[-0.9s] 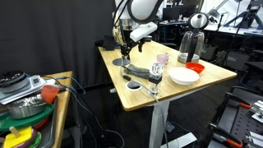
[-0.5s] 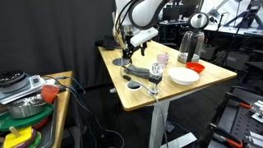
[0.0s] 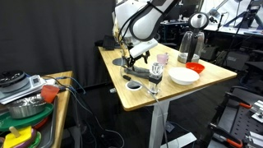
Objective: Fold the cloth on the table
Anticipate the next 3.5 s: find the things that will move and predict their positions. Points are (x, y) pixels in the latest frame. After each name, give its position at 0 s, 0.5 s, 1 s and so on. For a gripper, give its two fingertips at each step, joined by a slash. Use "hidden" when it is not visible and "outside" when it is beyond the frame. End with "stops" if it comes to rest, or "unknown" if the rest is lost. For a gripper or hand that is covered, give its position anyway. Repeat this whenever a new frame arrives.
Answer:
gripper: (145, 63)/(134, 70) (143, 67)/(137, 70) (139, 69)/(139, 69) (137, 73)/(137, 73) (131, 79)/(131, 79) (129, 76)/(129, 77) (126, 70)/(122, 72) (127, 70)/(122, 72)

